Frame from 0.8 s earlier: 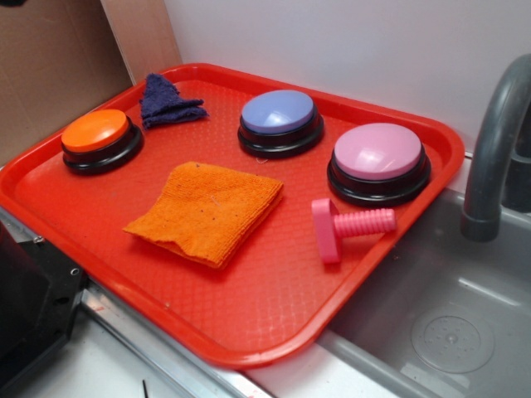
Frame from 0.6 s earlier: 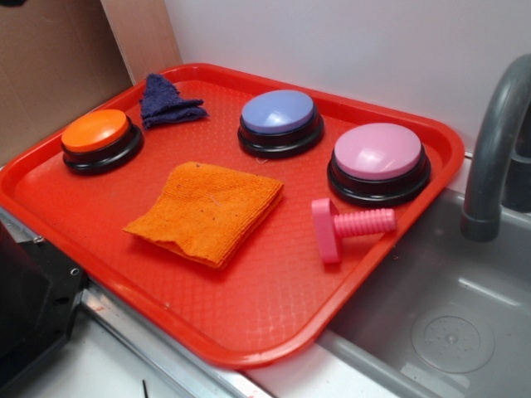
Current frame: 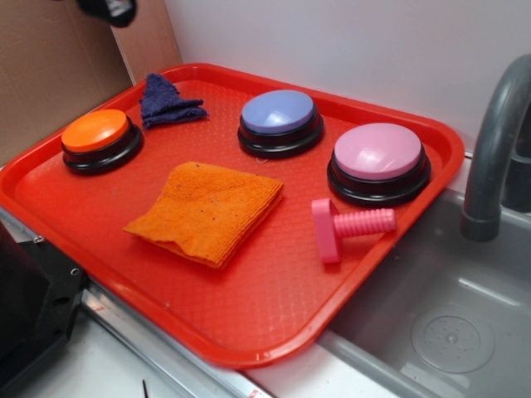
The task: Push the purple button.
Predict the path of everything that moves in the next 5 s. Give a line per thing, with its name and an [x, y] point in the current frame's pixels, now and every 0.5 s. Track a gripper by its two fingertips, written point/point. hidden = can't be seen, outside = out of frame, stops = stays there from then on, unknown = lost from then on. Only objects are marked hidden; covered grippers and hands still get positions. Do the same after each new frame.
robot's right gripper: outside/[122, 14] [192, 27]/[231, 49] [192, 27]/[225, 50] [224, 45]/[255, 71] [253, 87]/[281, 113] [250, 41]/[281, 74] outside [236, 20]/[267, 45] [268, 90]/[295, 116] [272, 94]/[298, 121] [261, 93]/[288, 120]

